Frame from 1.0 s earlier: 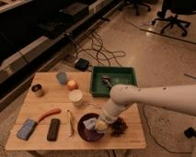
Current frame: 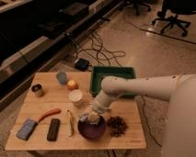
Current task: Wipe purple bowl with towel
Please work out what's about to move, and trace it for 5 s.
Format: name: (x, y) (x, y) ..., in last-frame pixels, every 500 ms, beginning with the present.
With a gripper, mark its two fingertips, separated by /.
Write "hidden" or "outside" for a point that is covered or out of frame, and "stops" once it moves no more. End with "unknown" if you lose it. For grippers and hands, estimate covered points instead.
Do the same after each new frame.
light blue towel: (89, 119) (78, 122) (79, 129) (86, 130) (89, 124) (92, 120) (88, 116) (89, 114) (90, 111) (87, 109) (83, 107)
purple bowl: (92, 126) (88, 120) (90, 120) (88, 118) stops
robot's right gripper: (88, 117)/(88, 116) (77, 120)/(77, 119) (80, 129)/(80, 127) (91, 131)/(91, 130) (93, 124)/(93, 123) (95, 120)/(95, 119) (92, 116)/(92, 115) (94, 114)/(94, 113) (93, 112)/(93, 111) (91, 109)/(91, 108) (84, 107)/(84, 106)

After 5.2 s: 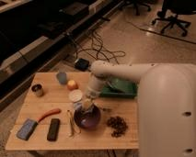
light blue towel: (80, 107) (73, 111) (74, 114) (76, 117) (79, 120) (81, 118) (83, 115) (80, 112) (76, 113) (76, 121) (79, 126)
robot's right gripper: (83, 107)/(83, 106) (76, 110)/(76, 109) (71, 118)/(71, 117) (78, 121)/(78, 120) (81, 120)/(81, 119) (84, 119)/(84, 118) (86, 116)/(86, 115) (84, 112)/(84, 111) (76, 111)/(76, 110) (75, 119)/(75, 118) (83, 128)/(83, 127)

